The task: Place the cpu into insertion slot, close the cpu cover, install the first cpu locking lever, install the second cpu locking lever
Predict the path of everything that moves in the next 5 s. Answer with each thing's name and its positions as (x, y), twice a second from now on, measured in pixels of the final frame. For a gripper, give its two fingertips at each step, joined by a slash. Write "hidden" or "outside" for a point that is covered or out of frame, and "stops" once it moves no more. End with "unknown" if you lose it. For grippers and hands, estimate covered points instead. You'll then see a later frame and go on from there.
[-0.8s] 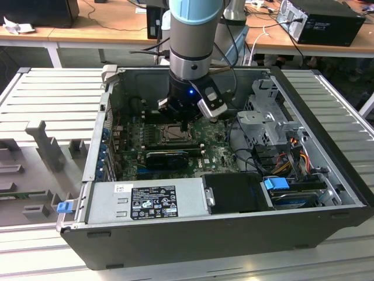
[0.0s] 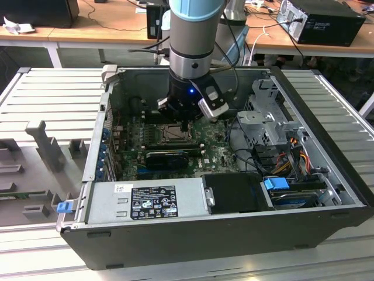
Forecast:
gripper: (183, 137)/(183, 137) (181, 138)/(181, 138) (181, 139)/(180, 139) (175, 142)/(175, 142) (168, 146)/(168, 146) (165, 149)/(165, 149) (162, 148)/(162, 148) stops

